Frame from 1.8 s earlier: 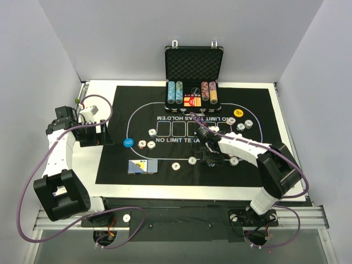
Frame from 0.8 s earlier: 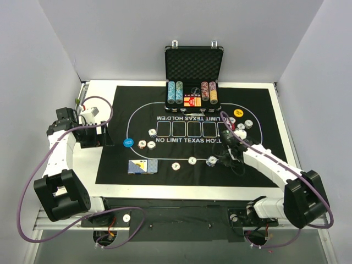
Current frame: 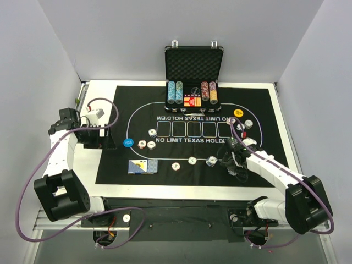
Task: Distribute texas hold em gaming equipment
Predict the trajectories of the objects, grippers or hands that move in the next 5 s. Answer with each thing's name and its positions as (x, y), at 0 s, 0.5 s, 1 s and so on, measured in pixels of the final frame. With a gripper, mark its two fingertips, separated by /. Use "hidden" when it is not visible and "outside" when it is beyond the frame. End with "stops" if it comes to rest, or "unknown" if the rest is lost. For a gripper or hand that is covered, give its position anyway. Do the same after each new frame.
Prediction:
card deck in blue and yellow box: (142, 167) (142, 167) (142, 167) (142, 167) (142, 167) (142, 167) (144, 167) (148, 162) (153, 154) (159, 144) (162, 144)
blue-backed playing card: (149, 166) (149, 166) (149, 166) (149, 166) (149, 166) (149, 166) (150, 167) (152, 162) (157, 153) (163, 144) (166, 144)
left gripper: (117, 148)/(113, 140) (120, 163)/(124, 156) (132, 172)/(136, 159) (134, 173)/(138, 159) (136, 174)/(139, 160) (138, 174)/(140, 160) (138, 174)/(140, 161) (142, 169)/(143, 157) (147, 160)/(148, 148) (153, 150)/(153, 138) (155, 150)/(156, 138)
right gripper: (224, 166)/(240, 174) (219, 152)/(227, 155) (216, 147)/(224, 151) (215, 145)/(222, 149) (214, 143)/(221, 147) (213, 141)/(220, 145) (213, 141)/(220, 145) (201, 141)/(206, 147) (186, 137)/(191, 146) (173, 131)/(178, 143) (170, 137)/(173, 147)

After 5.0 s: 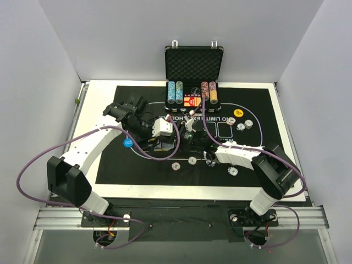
card deck in blue and yellow box: (162, 144) (162, 143) (159, 145) (157, 145) (154, 145) (153, 144) (153, 144) (154, 145) stops
left gripper: (155, 150)/(156, 138) (156, 149)/(156, 137) (152, 150)/(152, 139) (149, 151)/(150, 139) (147, 150)/(147, 139) (145, 150)/(146, 139) (146, 150)/(146, 139) (146, 152)/(146, 140) (147, 155)/(146, 142) stops
right gripper: (170, 137)/(173, 147) (166, 137)/(169, 145) (165, 138)/(169, 145) (164, 138)/(170, 145) (164, 136)/(169, 143) (161, 136)/(166, 142) (158, 136)/(164, 142) (161, 134)/(166, 139) (165, 136)/(169, 139) (165, 144)/(167, 148) (168, 143)/(170, 146)

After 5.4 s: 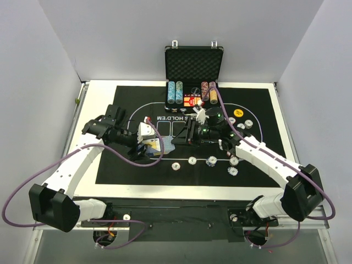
right gripper: (171, 141)/(173, 143) (169, 143)/(171, 145) (171, 143)/(173, 145) (171, 141)/(174, 144) (166, 143)/(168, 147) (169, 145)/(171, 148) (178, 143)/(179, 145) (178, 142)/(179, 144) (178, 141)/(179, 143) (176, 140)/(177, 143) (170, 140)/(171, 142)

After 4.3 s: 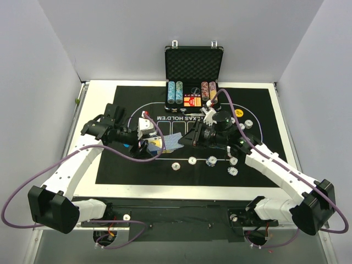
blue-backed playing card: (173, 141) (172, 141) (170, 141) (169, 139) (167, 136) (168, 137) (168, 140) (168, 142) (167, 145) stops
right gripper: (178, 141)/(179, 143) (172, 140)/(173, 143) (165, 139)/(167, 142) (162, 138)/(165, 141) (162, 137)/(165, 141) (165, 137)/(168, 143) (165, 139)/(168, 146) (166, 140)/(168, 147) (166, 141)/(169, 148) (169, 142)/(171, 147) (173, 142)/(175, 145)

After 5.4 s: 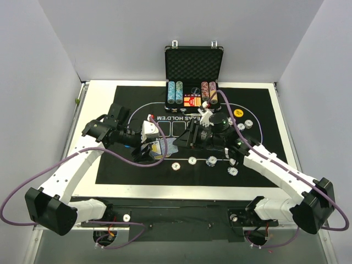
blue-backed playing card: (168, 146) (168, 147) (171, 146) (175, 144) (181, 142) (189, 133) (184, 120) (155, 114) (131, 124) (129, 131) (129, 131)
right gripper: (173, 142)/(174, 145) (166, 148)/(168, 152) (175, 143)/(176, 145) (181, 140)/(182, 142) (188, 137)/(189, 139) (198, 128)/(199, 130) (191, 114)/(192, 116) (161, 108)/(163, 110) (138, 118)/(139, 120) (140, 113)/(143, 120) (157, 87)/(165, 98)

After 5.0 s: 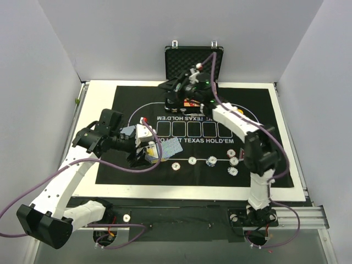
blue-backed playing card: (172, 146) (172, 146) (173, 146) (177, 143) (183, 139) (182, 132) (212, 120) (221, 122) (223, 125) (223, 126) hidden
right gripper: (158, 85)/(167, 96) (173, 120)/(182, 125) (174, 137)/(178, 141) (181, 137)/(182, 139) (188, 133)/(189, 135) (190, 125)/(191, 127) (219, 116)/(220, 118) (227, 118)/(229, 120) (229, 118)/(233, 125) (230, 119)/(236, 128) (193, 132)/(203, 139)

